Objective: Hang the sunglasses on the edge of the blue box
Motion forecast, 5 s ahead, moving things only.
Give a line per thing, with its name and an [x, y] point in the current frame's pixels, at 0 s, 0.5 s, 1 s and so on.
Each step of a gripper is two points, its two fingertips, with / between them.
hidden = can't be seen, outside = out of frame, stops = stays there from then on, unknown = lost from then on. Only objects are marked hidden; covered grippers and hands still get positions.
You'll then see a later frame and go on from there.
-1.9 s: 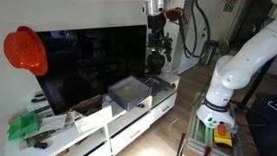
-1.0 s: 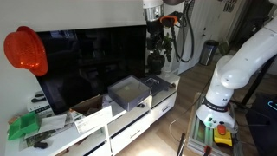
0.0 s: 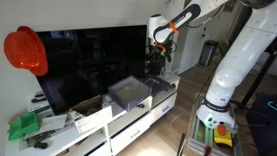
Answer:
white-framed sunglasses: [152, 81] [152, 81] [152, 81] [152, 81] [152, 81] [152, 81] [152, 81] [152, 81] [152, 81] [152, 78] [154, 74]
gripper: [156, 60]/[149, 64] [158, 62]/[151, 66] [157, 72]/[150, 75] [156, 74]/[150, 76] [158, 74]/[152, 77] [160, 77]/[154, 79] [159, 79]/[154, 80] [156, 80]/[154, 81] [155, 80]/[154, 81] [155, 79]/[154, 79] [157, 73]/[157, 73]

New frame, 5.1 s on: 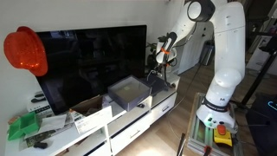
white-framed sunglasses: [154, 74] [154, 75] [154, 76] [154, 78] [153, 80] [153, 83] [150, 87] [149, 88] [149, 90] [148, 92] hidden
gripper: [158, 72]/[157, 73] [158, 72]/[158, 73] [156, 74]/[156, 75] [156, 74]/[156, 75] [155, 76]/[154, 76] [155, 80]/[155, 81] [157, 85]/[156, 86] [154, 86]/[153, 87] [154, 87]/[153, 88] [155, 90]/[154, 91] [153, 91]/[152, 92]

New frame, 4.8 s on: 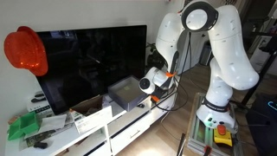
gripper: [154, 91]/[153, 92] [153, 92]/[152, 93] [152, 93]/[151, 94] [149, 92]/[149, 93] [150, 94]/[149, 95] [150, 94]/[149, 94] [148, 94]/[146, 95] [144, 87]/[138, 91] [147, 80]/[140, 85] [151, 80]/[145, 85] [156, 68]/[151, 73]

